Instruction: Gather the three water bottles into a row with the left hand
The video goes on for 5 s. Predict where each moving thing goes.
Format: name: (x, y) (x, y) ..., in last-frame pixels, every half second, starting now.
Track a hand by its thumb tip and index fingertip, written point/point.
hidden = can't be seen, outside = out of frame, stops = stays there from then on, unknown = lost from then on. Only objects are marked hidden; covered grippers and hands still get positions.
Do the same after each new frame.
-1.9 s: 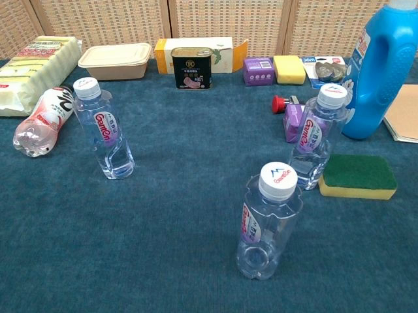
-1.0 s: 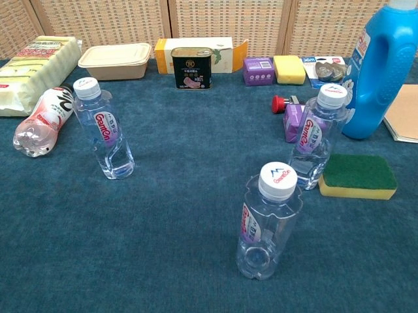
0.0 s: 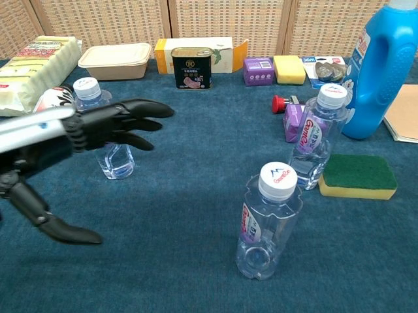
empty clear water bottle with white cap: (267, 224) (267, 224) (269, 222) (267, 209) (238, 158) (221, 119) (244, 128) (248, 137) (252, 138) stops
left robot hand: (101, 240)/(174, 112) (183, 256)/(249, 139) (236, 242)/(269, 159) (257, 224)/(273, 155) (231, 171)/(239, 107) (218, 129)/(221, 74) (242, 136)/(243, 88) (246, 144)/(247, 97) (247, 142)/(252, 81) (247, 103)/(255, 25) outside

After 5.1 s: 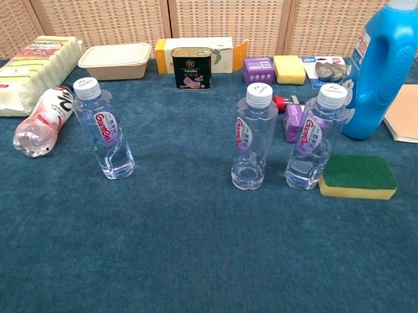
filled clear water bottle with white cap: (104, 130) (104, 130) (104, 130) (104, 130) (106, 129) (123, 126) (167, 132) (181, 138) (184, 140) (181, 140) (179, 140)
left robot hand: outside (3, 45)/(18, 3) (57, 120)/(66, 55) (101, 157)/(111, 90) (126, 150)/(135, 116) (148, 144)/(148, 130) (191, 152)/(190, 136) (204, 158)/(202, 141) (206, 163)/(216, 128) (203, 158)/(217, 110) (191, 142)/(203, 77)

